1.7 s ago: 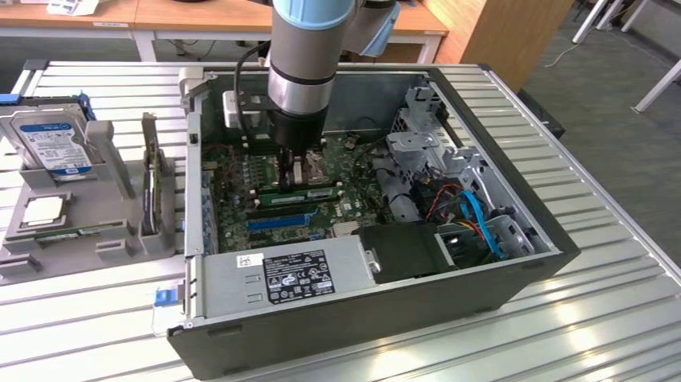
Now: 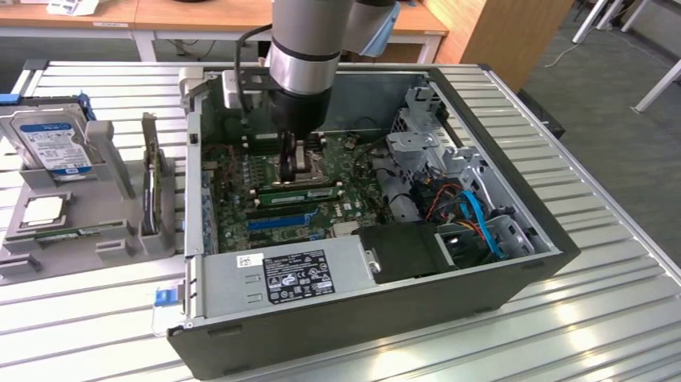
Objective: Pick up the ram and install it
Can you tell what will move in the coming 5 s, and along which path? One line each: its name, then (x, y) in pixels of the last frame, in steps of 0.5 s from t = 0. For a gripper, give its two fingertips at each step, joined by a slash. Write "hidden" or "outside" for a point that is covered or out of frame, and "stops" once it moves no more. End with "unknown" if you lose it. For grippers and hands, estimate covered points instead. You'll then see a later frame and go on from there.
black two-finger gripper: (287, 183)/(287, 179) (288, 177)/(288, 174) (288, 171)/(288, 168) (289, 166)/(289, 163) (290, 161)/(290, 157) (290, 156)/(290, 153) (290, 152)/(290, 149) (291, 148)/(291, 145) (291, 144)/(291, 141) stops

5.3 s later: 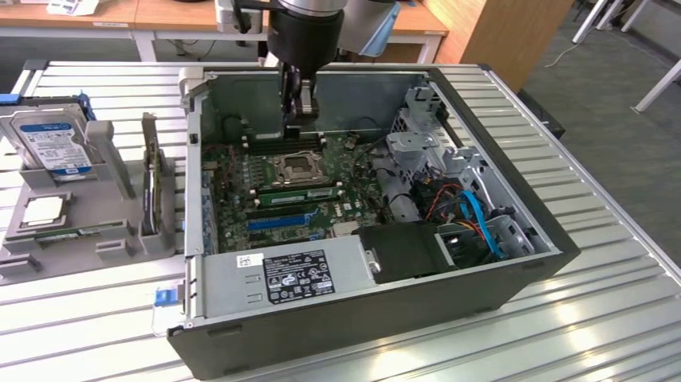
black two-finger gripper: (292, 138)/(292, 135) (294, 138)/(294, 135) (300, 138)/(300, 135) (305, 138)/(305, 135) (310, 138)/(310, 135) stops

